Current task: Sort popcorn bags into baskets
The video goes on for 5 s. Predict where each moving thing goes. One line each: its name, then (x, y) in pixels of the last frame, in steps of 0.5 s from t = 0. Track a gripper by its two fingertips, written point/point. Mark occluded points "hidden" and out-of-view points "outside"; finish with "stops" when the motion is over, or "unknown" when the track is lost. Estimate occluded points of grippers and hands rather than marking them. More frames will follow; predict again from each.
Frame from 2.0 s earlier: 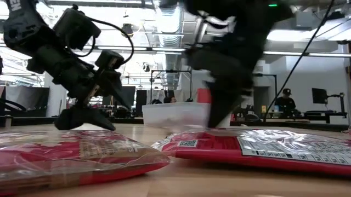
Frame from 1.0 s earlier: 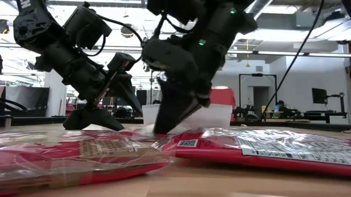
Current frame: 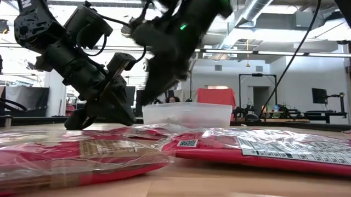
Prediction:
red popcorn bag: (149, 132) (152, 132) (151, 132) (136, 131) (146, 131) (157, 131) (148, 127) (134, 121) (137, 109) (150, 92) (161, 81)
robot's left gripper: (134, 125)/(136, 123) (126, 133)/(131, 126) (114, 144)/(132, 124) (117, 141)/(131, 126) (122, 136)/(122, 136) (114, 143)/(125, 131) (112, 145)/(128, 128) (117, 140)/(125, 133) (123, 103)/(124, 103) (141, 55)/(141, 54) (160, 84)/(160, 84)
robot's right gripper: (144, 101)/(144, 101) (178, 110)/(178, 110) (166, 129)/(166, 129) (147, 125)/(147, 125) (155, 60)/(156, 61) (186, 100)/(187, 100) (156, 136)/(157, 136) (147, 126)/(148, 126) (190, 51)/(190, 52) (220, 38)/(220, 39) (229, 43)/(229, 43)

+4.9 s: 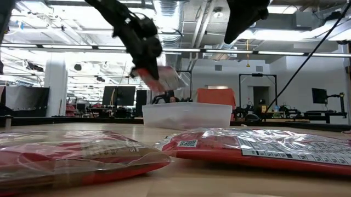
red popcorn bag: (160, 79) (163, 89) (165, 99) (168, 108) (170, 114) (171, 118) stops
red popcorn bag: (261, 150) (261, 150) (261, 150) (261, 150) (261, 150) (261, 150) (261, 150) (254, 149) (221, 142) (189, 135) (167, 131)
robot's left gripper: (158, 77)/(158, 76) (160, 98)/(161, 98) (164, 99)/(164, 98) (164, 107)/(165, 106) (166, 99)/(170, 94) (166, 86)/(169, 83) (157, 28)/(157, 28) (146, 22)/(146, 22) (120, 64)/(122, 51) (128, 109)/(137, 92) (137, 137)/(146, 118)
robot's right gripper: (226, 42)/(226, 43) (232, 45)/(233, 45) (234, 46)/(235, 46) (235, 46)/(236, 46) (234, 45)/(235, 46) (234, 45)/(236, 45) (313, 63)/(313, 63) (347, 127)/(346, 127) (269, 143)/(269, 143) (199, 111)/(199, 111) (203, 113)/(203, 113)

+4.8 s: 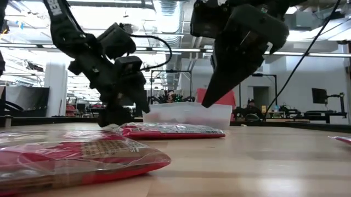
red popcorn bag: (169, 131) (163, 131) (157, 130) (158, 131) (159, 131) (156, 124) (155, 98) (155, 71) (170, 71) (188, 95) (191, 109)
robot's left gripper: (135, 132)/(144, 114) (134, 138)/(143, 118) (133, 137)/(139, 118) (138, 131)/(138, 130) (134, 138)/(141, 125) (132, 141)/(142, 124) (134, 135)/(135, 134) (142, 81)/(142, 81) (168, 56)/(168, 56) (186, 87)/(186, 87) (189, 96)/(191, 92)
robot's right gripper: (202, 105)/(202, 105) (193, 134)/(193, 134) (177, 127)/(177, 127) (177, 74)/(177, 75) (188, 118)/(188, 118) (157, 132)/(157, 132) (163, 128)/(163, 128) (233, 52)/(233, 53) (254, 48)/(255, 49) (263, 47)/(263, 47) (266, 47)/(266, 47)

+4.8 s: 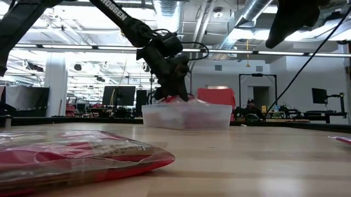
red popcorn bag: (190, 107) (192, 111) (194, 114) (196, 117) stops
red popcorn bag: (346, 140) (346, 140) (346, 140) (333, 140) (272, 139) (210, 137) (215, 137) (180, 131) (181, 129) (173, 84) (160, 34)
robot's left gripper: (187, 96)/(187, 96) (187, 95)/(193, 86) (176, 62)/(180, 48) (165, 57)/(164, 35) (160, 112)/(164, 92) (157, 144)/(174, 114) (149, 151)/(171, 122) (151, 153)/(176, 126) (155, 148)/(170, 133) (153, 96)/(154, 93) (156, 40)/(156, 40)
robot's right gripper: (266, 46)/(266, 47) (267, 47)/(267, 48) (305, 50)/(305, 51) outside (291, 150)/(291, 150) (212, 128)/(212, 128) (246, 129)/(246, 129) (212, 147)/(213, 147) (207, 122)/(207, 122) (245, 63)/(246, 63) (260, 63)/(260, 63)

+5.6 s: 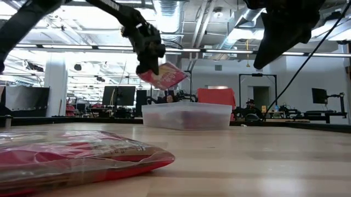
red popcorn bag: (163, 76) (166, 96) (168, 107) (169, 111) stops
red popcorn bag: (76, 159) (76, 159) (76, 159) (76, 159) (76, 159) (76, 159) (76, 159) (107, 137) (152, 134) stops
robot's left gripper: (158, 72)/(158, 72) (159, 93)/(159, 93) (161, 97)/(161, 94) (162, 82)/(165, 75) (142, 24)/outside (81, 33)/outside (45, 59)/(46, 22) (66, 61)/(67, 28) (113, 82)/(118, 63) (132, 110)/(134, 93) (144, 133)/(146, 113)
robot's right gripper: (254, 67)/(254, 68) (252, 67)/(253, 68) (252, 67)/(253, 68) (252, 70)/(253, 70) (248, 73)/(248, 73) (182, 93)/(182, 93) (101, 92)/(101, 92) (134, 129)/(134, 129) (152, 79)/(152, 80) (177, 111)/(177, 111) (186, 123)/(186, 123)

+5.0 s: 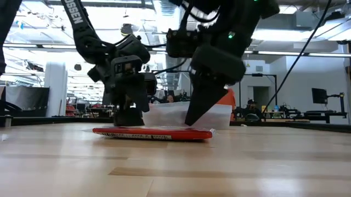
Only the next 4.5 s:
red popcorn bag: (152, 134) (152, 134) (152, 134) (163, 132) (163, 130) (160, 114) (157, 94) (172, 63) (184, 76) (188, 99)
robot's left gripper: (144, 133)/(146, 113) (139, 136)/(141, 115) (135, 137)/(136, 114) (134, 138)/(135, 115) (137, 133)/(139, 117) (139, 128)/(139, 127) (148, 89)/(148, 89) (163, 35)/(163, 35) (176, 72)/(176, 72) (181, 91)/(181, 91)
robot's right gripper: (186, 123)/(186, 123) (178, 99)/(178, 99) (196, 136)/(195, 136) (176, 137)/(177, 137) (167, 132)/(167, 132) (171, 120)/(171, 120) (222, 71)/(222, 71) (262, 35)/(262, 35) (276, 37)/(276, 37) (279, 37)/(279, 37)

